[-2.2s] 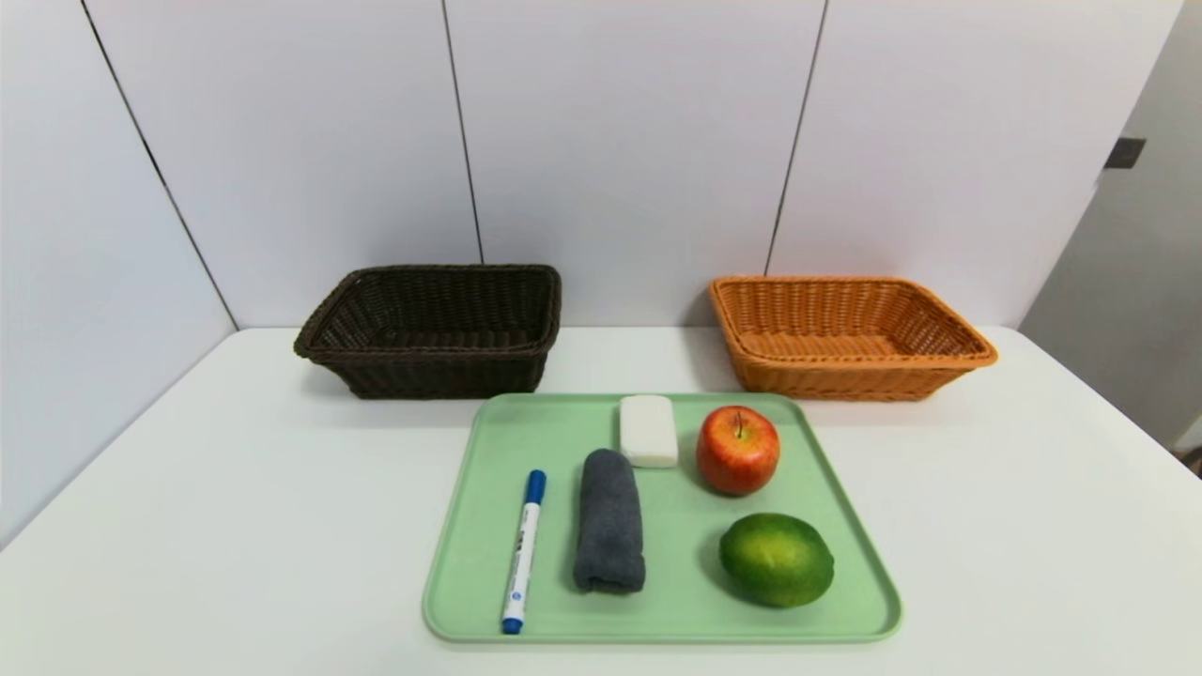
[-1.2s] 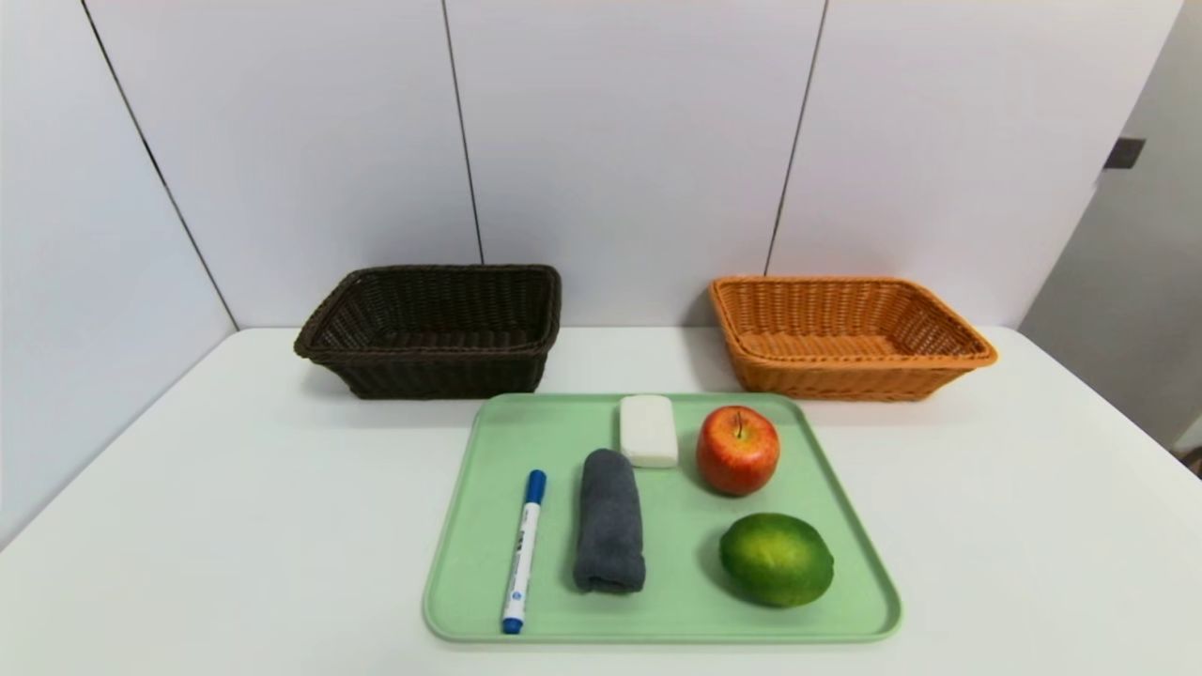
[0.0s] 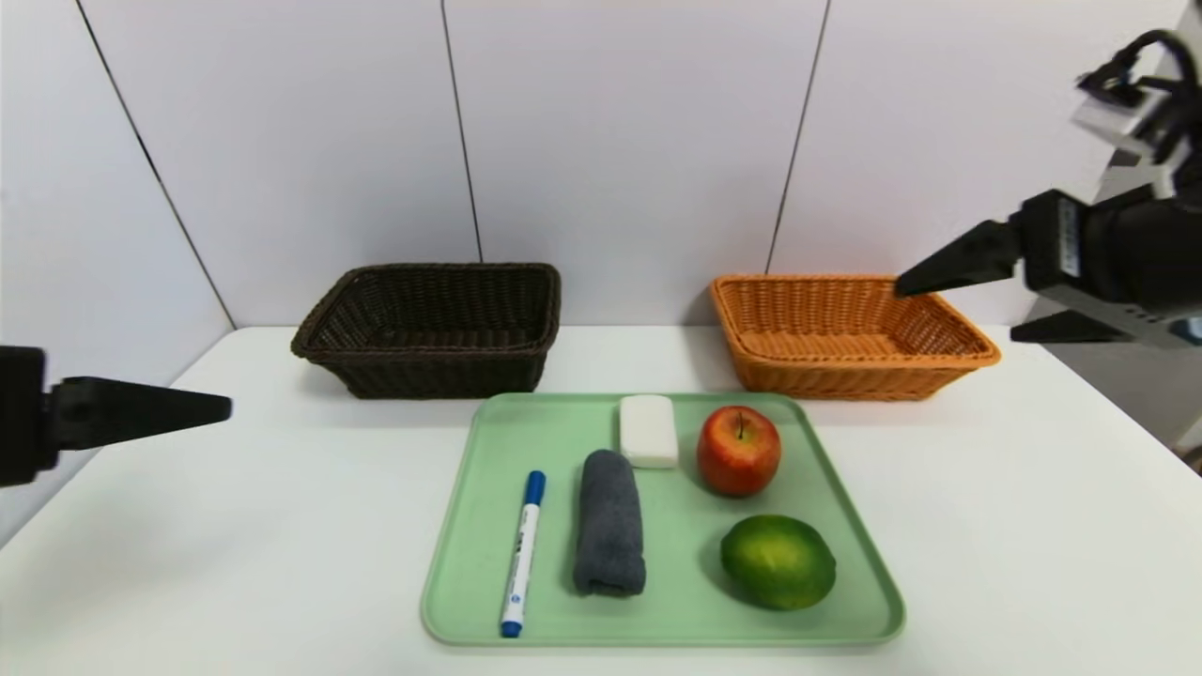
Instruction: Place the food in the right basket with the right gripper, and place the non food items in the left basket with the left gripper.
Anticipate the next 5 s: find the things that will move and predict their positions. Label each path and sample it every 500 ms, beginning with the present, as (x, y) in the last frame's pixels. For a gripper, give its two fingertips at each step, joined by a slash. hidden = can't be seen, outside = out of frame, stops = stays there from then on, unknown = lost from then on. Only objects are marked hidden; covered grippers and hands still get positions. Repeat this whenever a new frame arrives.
green lime: (778, 561) (778, 561) (778, 561) (778, 561) (778, 561) (778, 561) (778, 561) (778, 561) (767, 577) (752, 591) (753, 588)
robot's left gripper: (78, 412)/(196, 408) (228, 433)/(343, 420) (276, 451)/(389, 435) (297, 460)/(408, 447) (304, 458)/(413, 445) (305, 458)/(415, 446) (305, 459)/(414, 446) (306, 459)/(415, 447) (311, 457)/(419, 445) (317, 455)/(424, 443) (322, 451)/(428, 440)
robot's right gripper: (922, 290)/(1037, 327) (778, 424)/(908, 475) (743, 490)/(881, 543) (739, 515)/(879, 575) (728, 535)/(860, 590) (730, 540)/(856, 593) (730, 543)/(854, 595) (728, 545)/(851, 595) (747, 553)/(822, 584) (780, 570)/(783, 572) (782, 568)/(785, 569)

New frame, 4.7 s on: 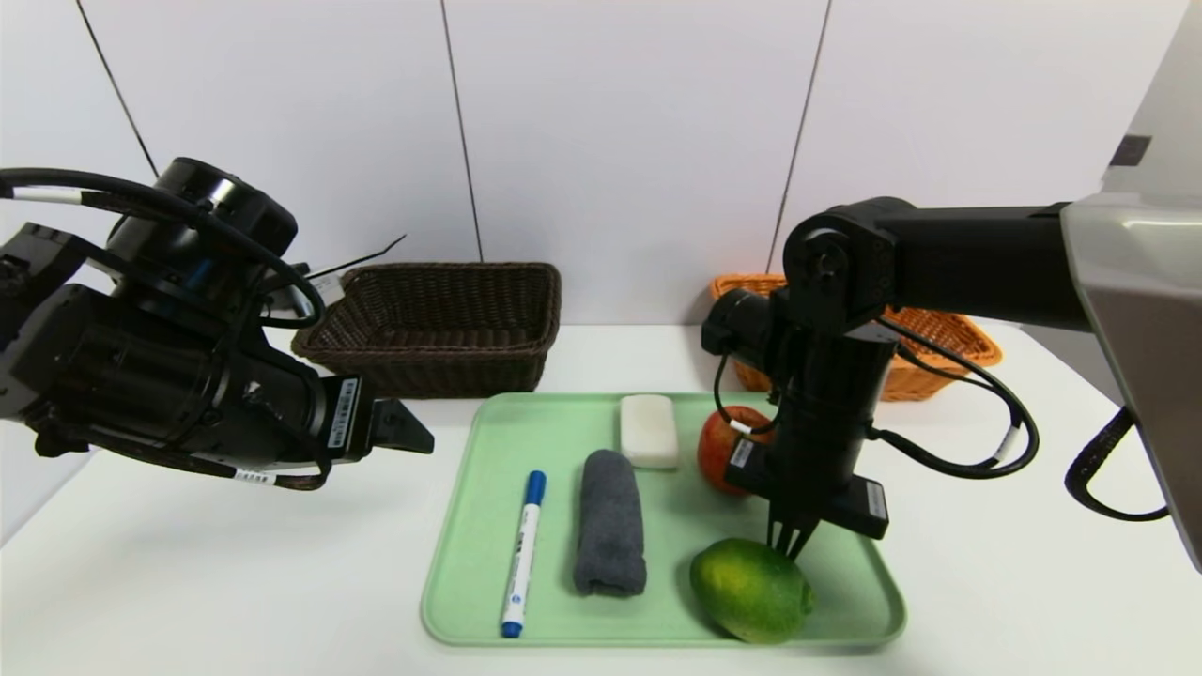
red apple: (738, 451) (738, 451) (738, 451) (738, 451) (738, 451) (738, 451) (738, 451) (743, 452) (744, 410) (767, 312) (793, 262)
robot's left gripper: (318, 455)/(425, 443) (324, 450)/(430, 438) (331, 450)/(435, 438) (336, 452)/(440, 441) (340, 459)/(445, 449) (339, 458)/(445, 450) (332, 458)/(439, 450) (328, 458)/(436, 450) (327, 462)/(435, 453) (332, 470)/(440, 462) (336, 470)/(443, 462)
robot's right gripper: (780, 569)/(784, 571) (784, 564)/(787, 565) (771, 538)/(841, 560) (751, 474)/(851, 499) (719, 423)/(821, 456) (705, 427)/(803, 460) (697, 439)/(790, 471) (708, 451)/(776, 474) (708, 441)/(776, 464) (720, 300)/(780, 332) (774, 232)/(822, 266)

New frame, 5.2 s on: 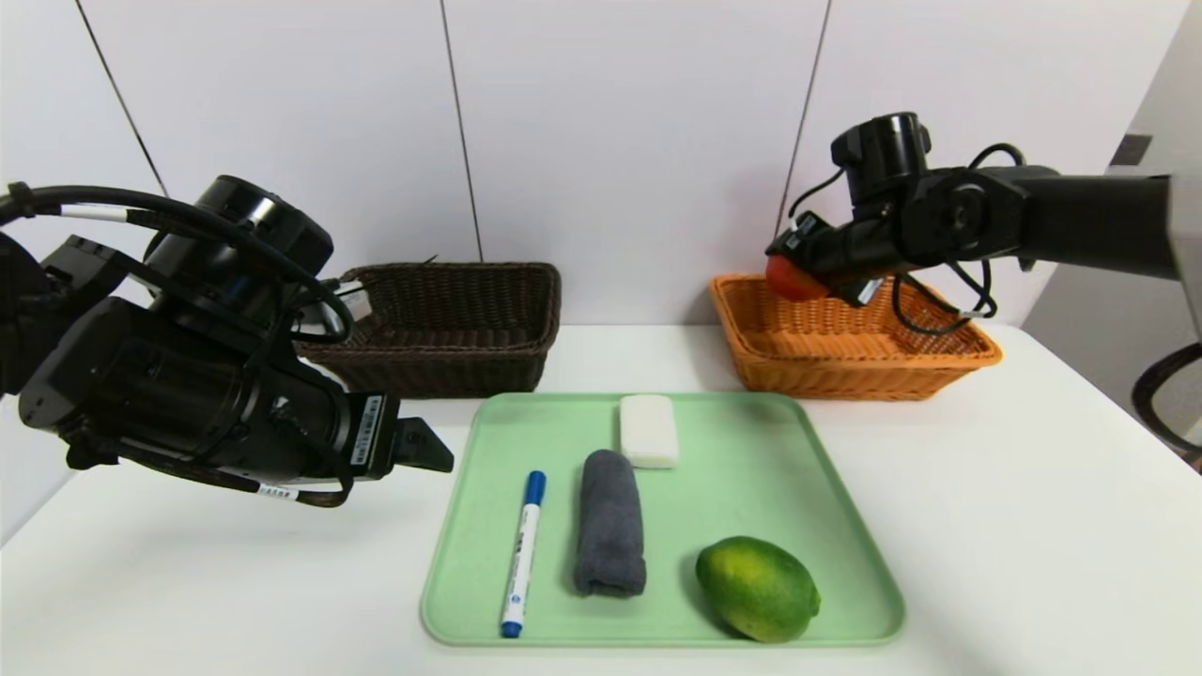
red apple: (798, 270) (795, 313) (791, 319) (803, 317) (839, 325) (839, 325) (838, 325) hidden hidden hidden hidden
robot's left gripper: (338, 469)/(444, 462) (348, 467)/(452, 460) (355, 466)/(458, 458) (359, 462)/(462, 455) (355, 462)/(459, 455) (345, 470)/(452, 460) (327, 476)/(437, 465) (310, 484)/(422, 473) stops
robot's right gripper: (779, 250)/(824, 282) (780, 297)/(823, 326) (776, 293)/(829, 328) (776, 262)/(835, 301) (751, 251)/(833, 285) (767, 376)/(874, 380) (810, 536)/(896, 472) (766, 601)/(847, 512) (748, 618)/(826, 528) (735, 631)/(812, 545) (733, 634)/(809, 554)

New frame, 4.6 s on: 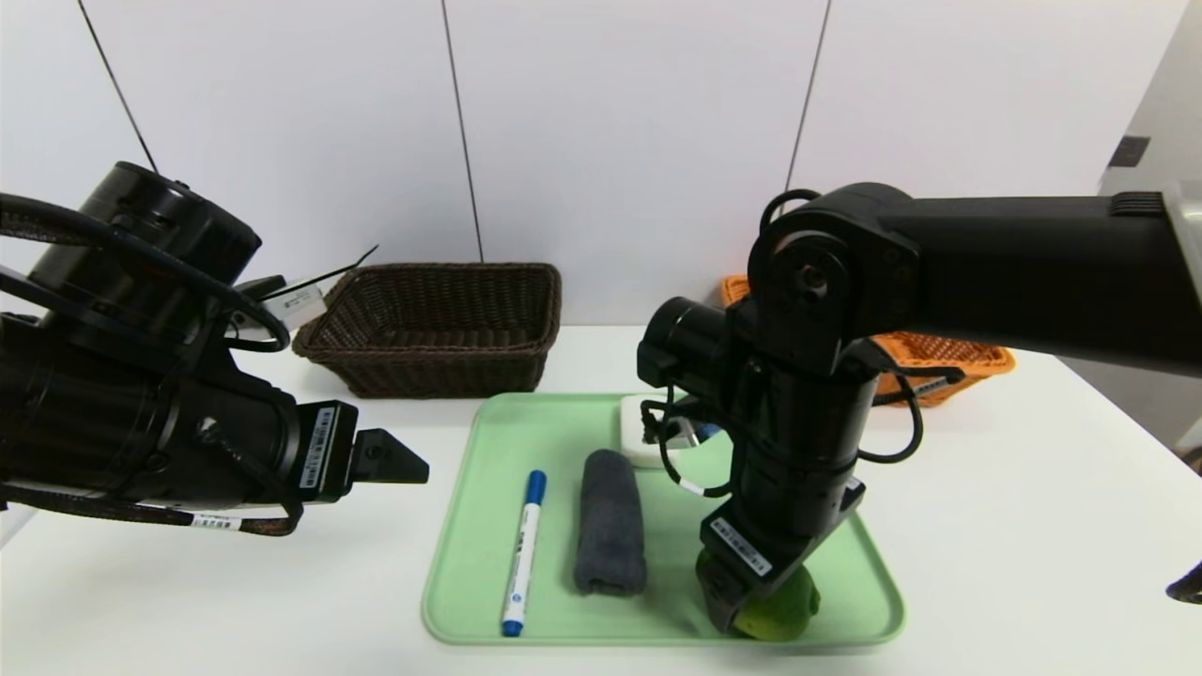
green lime: (757, 588) (760, 590) (763, 591) (739, 536) (716, 480) (704, 405) (758, 306) (796, 295) (803, 310) (800, 324) (792, 326)
robot's right gripper: (734, 632)/(810, 547) (732, 634)/(809, 556) (729, 640)/(806, 561) (744, 622)/(791, 575) (717, 578)/(768, 541) (666, 394)/(721, 383) (742, 283)/(793, 289) (779, 286)/(828, 295) (782, 301)/(828, 311) (780, 309)/(832, 320) (772, 307)/(840, 321)

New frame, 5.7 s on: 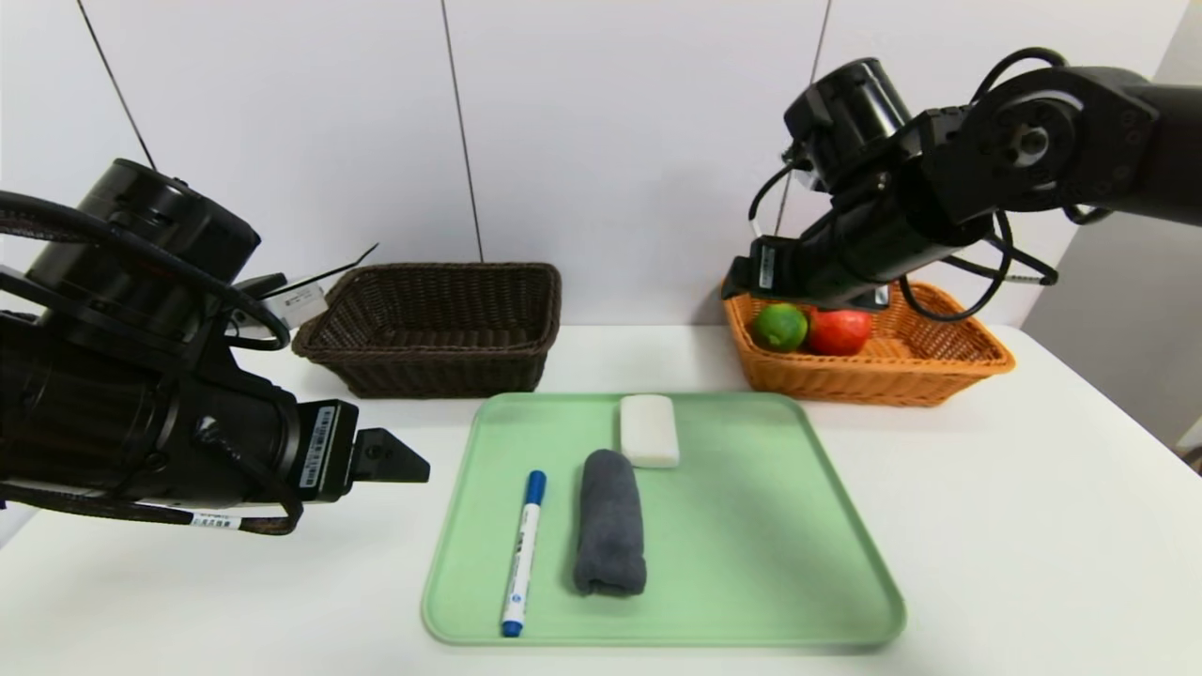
white soap bar: (648, 430) (648, 430) (648, 430) (648, 430) (648, 430) (648, 430) (652, 430) (656, 422) (637, 353) (568, 227) (514, 214)
robot's left gripper: (309, 481)/(421, 472) (308, 486)/(421, 478) (308, 488)/(421, 480) (307, 487)/(421, 480) (309, 488)/(422, 480) (314, 489)/(427, 482) (319, 490)/(431, 484) (320, 490)/(432, 484) (320, 493)/(432, 488) (311, 512)/(426, 511) (321, 515)/(435, 515)
robot's right gripper: (729, 298)/(820, 307) (652, 370)/(754, 372) (618, 410)/(714, 410) (624, 420)/(712, 423) (624, 424)/(708, 427) (620, 430)/(704, 431) (630, 434)/(690, 434) (632, 431)/(679, 430) (611, 355)/(660, 355) (542, 233)/(593, 234) (494, 231)/(546, 228)

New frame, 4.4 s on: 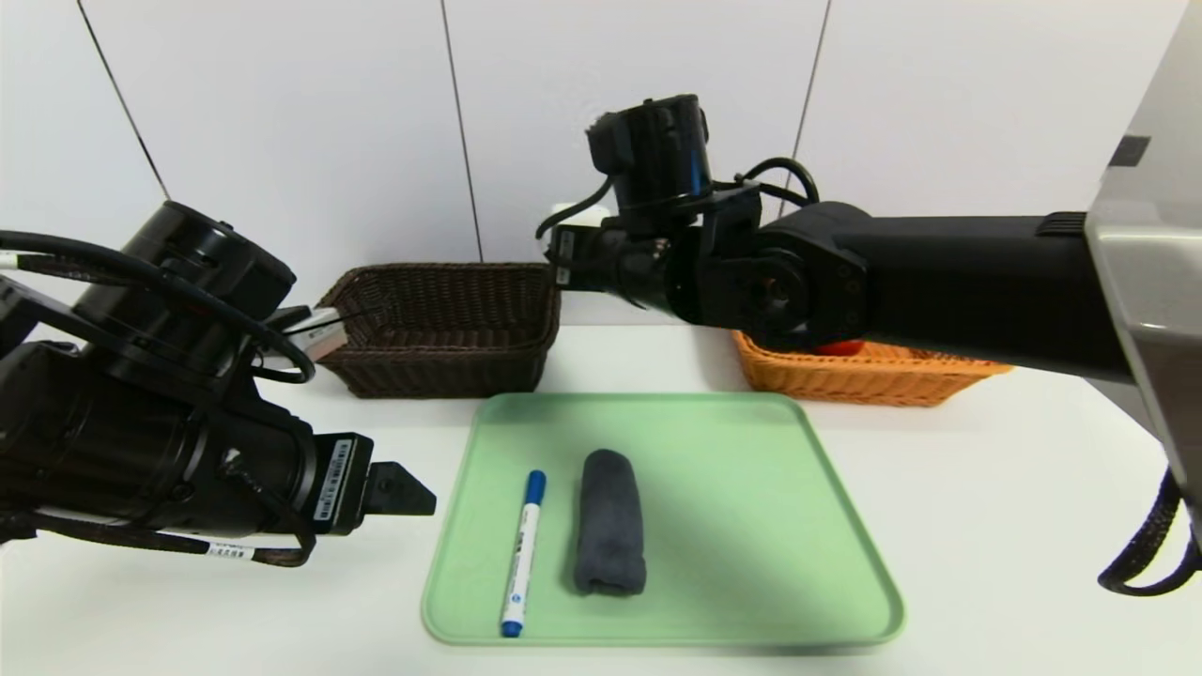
white soap bar: (580, 231) (519, 212) (510, 238) (505, 267) (501, 294) (498, 314) (496, 334) (494, 347) stops
robot's left gripper: (313, 508)/(426, 505) (322, 515)/(435, 515) (308, 535)/(423, 537) (287, 548)/(405, 551) (282, 552)/(400, 556) (273, 559)/(392, 563) (265, 566)/(384, 572) (261, 569)/(380, 576) (279, 497)/(396, 497) (324, 431)/(443, 424) (477, 385)/(592, 373)
robot's right gripper: (557, 249)/(607, 250) (499, 226)/(550, 225) (489, 272)/(537, 263) (487, 302)/(532, 290) (490, 305)/(534, 294) (489, 299)/(534, 288) (482, 302)/(534, 289) (472, 308)/(542, 289) (511, 233)/(592, 204) (683, 234)/(772, 203) (842, 340)/(951, 335)

